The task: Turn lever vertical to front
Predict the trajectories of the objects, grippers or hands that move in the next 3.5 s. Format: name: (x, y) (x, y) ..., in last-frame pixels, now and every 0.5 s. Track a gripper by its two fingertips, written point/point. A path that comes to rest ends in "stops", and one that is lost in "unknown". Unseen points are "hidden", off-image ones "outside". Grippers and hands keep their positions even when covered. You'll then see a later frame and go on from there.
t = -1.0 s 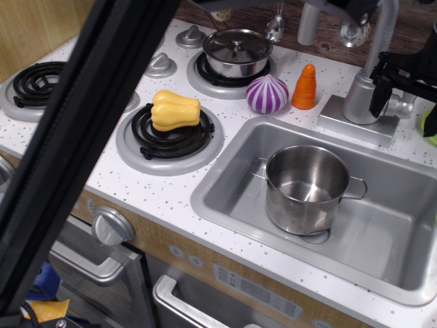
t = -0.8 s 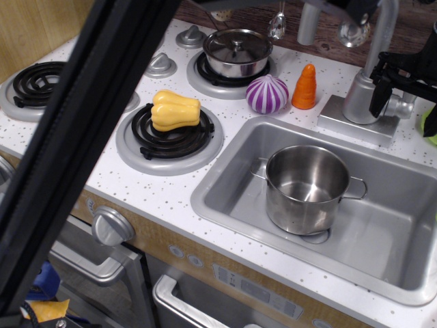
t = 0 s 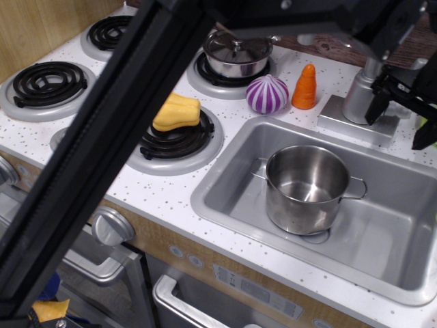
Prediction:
silver faucet lever: (413, 87) (413, 87) (413, 87) (413, 87) (413, 89) (412, 95) (406, 114) (405, 118)
black gripper: (369, 124)/(414, 149) (379, 112)/(422, 137) (384, 92)/(426, 117) (398, 68)/(435, 91) (410, 70)/(432, 78) (406, 82)/(427, 90) (394, 119)/(415, 126) (391, 127)/(412, 133)

